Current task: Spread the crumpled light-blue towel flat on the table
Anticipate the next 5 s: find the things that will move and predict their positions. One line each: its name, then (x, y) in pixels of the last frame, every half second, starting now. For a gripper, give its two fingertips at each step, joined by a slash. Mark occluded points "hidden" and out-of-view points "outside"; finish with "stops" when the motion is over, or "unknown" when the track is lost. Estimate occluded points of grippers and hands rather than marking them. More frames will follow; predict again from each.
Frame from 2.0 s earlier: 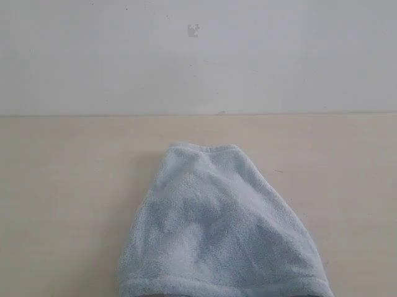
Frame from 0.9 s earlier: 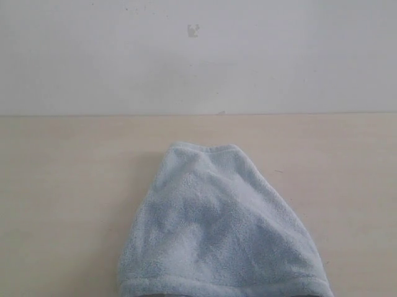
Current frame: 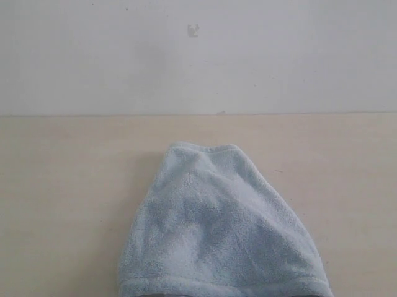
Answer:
light-blue towel: (217, 232) (217, 232) (217, 232) (217, 232) (217, 232) (203, 225) (233, 212) stops
robot's left gripper: outside outside outside outside outside outside outside outside outside outside (161, 210)/(163, 212)
robot's right gripper: outside outside outside (311, 258)/(312, 258) (298, 267)/(331, 266) (267, 213)/(268, 214) (318, 149)/(320, 149) (298, 187)/(300, 187) (285, 175)/(286, 175) (289, 171)/(290, 171) (288, 173)/(289, 174)

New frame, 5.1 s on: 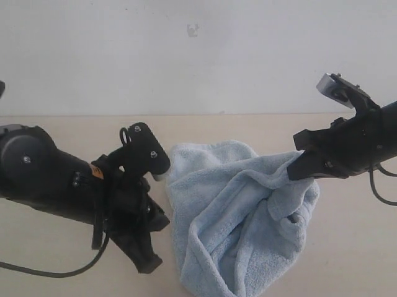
light-blue towel: (236, 210) (236, 210) (238, 209) (238, 209) (223, 217) (236, 224) (234, 225) (234, 225) (232, 227) (230, 230) (222, 230)
robot's left gripper: (162, 218)/(165, 224) (177, 229)/(206, 247) (192, 246)/(207, 253) (150, 186)/(153, 189) (97, 173)/(100, 176) (95, 198)/(108, 214) (110, 197)/(138, 218) (185, 258)/(191, 288) (178, 246)/(189, 281) (165, 246)/(176, 279) (159, 261)/(160, 264)
robot's right gripper: (288, 174)/(290, 174) (289, 174)/(290, 175) (288, 174)/(290, 175) (305, 193)/(307, 193) (339, 212)/(341, 212) (343, 218)/(345, 218) (343, 217)/(345, 217) (334, 214)/(336, 214) (332, 207)/(334, 207) stops

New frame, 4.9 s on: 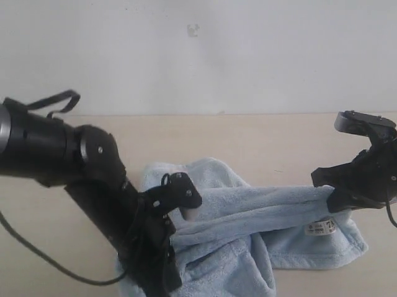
light-blue towel: (228, 232) (209, 225) (211, 223) (214, 223) (214, 223) (214, 223) (214, 223) (214, 223) (214, 223) (202, 214) (196, 208)
robot's left gripper: (175, 283)/(177, 286) (81, 198)/(83, 201) (100, 232)/(102, 235) (108, 209)/(136, 244) (163, 239)/(195, 281) (168, 272)/(174, 279) (146, 296)/outside outside outside (106, 278)/(109, 282) (10, 175)/(13, 179)
robot's right gripper: (330, 206)/(332, 206) (330, 204)/(332, 205) (331, 207)/(333, 207) (331, 205)/(333, 205) (329, 204)/(331, 204) (328, 203)/(330, 204) (327, 203)/(328, 203) (320, 204)/(322, 205) (320, 204)/(322, 205) (320, 203)/(322, 204) (330, 195)/(332, 195)

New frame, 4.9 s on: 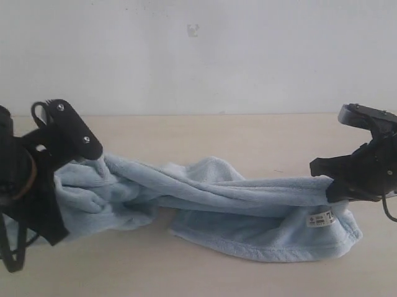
light-blue towel: (192, 207) (210, 211) (214, 219) (208, 225) stops
robot's left gripper: (32, 188)/(35, 193) (58, 219)/(59, 224) (74, 227)/(81, 244) (90, 205)/(113, 241) (59, 223)/(81, 249) (36, 262)/(63, 289) (39, 273)/outside (9, 270)/(11, 273) (22, 261)/(24, 264) (35, 264)/(38, 267) (45, 265)/(48, 268)
robot's right gripper: (329, 197)/(330, 197) (337, 170)/(339, 170) (365, 194)/(367, 194) (359, 217)/(372, 216) (359, 181)/(385, 180) (351, 203)/(394, 202) (349, 192)/(391, 191) (356, 220)/(392, 218) (359, 212)/(383, 211) (350, 207)/(382, 205) (382, 106)/outside

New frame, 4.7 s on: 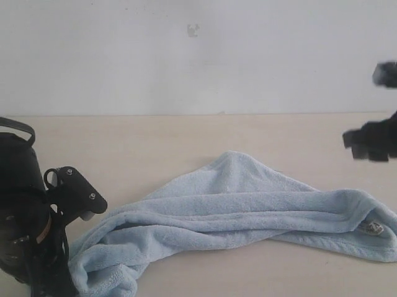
light-blue towel: (208, 226) (208, 226) (211, 224) (217, 217) (216, 207) (216, 208) (244, 210) (251, 228) (248, 243) stops
robot's left gripper: (37, 268)/(39, 270) (47, 272)/(49, 274) (53, 275)/(56, 277) (41, 227)/(43, 230) (2, 156)/(5, 158) (17, 173)/(20, 175) (57, 215)/(59, 217) outside outside outside outside
robot's right gripper: (352, 156)/(387, 155) (382, 213)/outside (365, 222)/(388, 201) (390, 154)/(391, 154) outside (391, 180)/(392, 180) outside (370, 263)/(370, 263) outside (361, 257)/(377, 252) (342, 222)/(374, 215)

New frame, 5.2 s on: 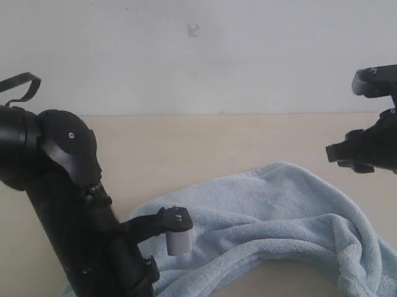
light-blue towel: (248, 244) (248, 244) (245, 246) (235, 252) (232, 254) (228, 251) (233, 246) (261, 240) (267, 239) stops
robot's left gripper: outside (111, 246)/(122, 272) (124, 219)/(128, 225) (121, 218)/(123, 220) (125, 215)/(126, 217) (125, 215)/(127, 218) (125, 216)/(127, 218) (125, 221)/(127, 223) (128, 225)/(130, 227) (141, 213)/(152, 220) (148, 209)/(171, 225)
robot's right gripper: (338, 162)/(371, 157) (318, 203)/(346, 203) (327, 199)/(328, 199) (275, 274)/(278, 272) (242, 244)/(275, 220) (295, 215)/(335, 216) (286, 219)/(288, 219) (380, 192)/(383, 191) (366, 195)/(381, 191) (355, 192)/(384, 185) (356, 192)/(386, 186)

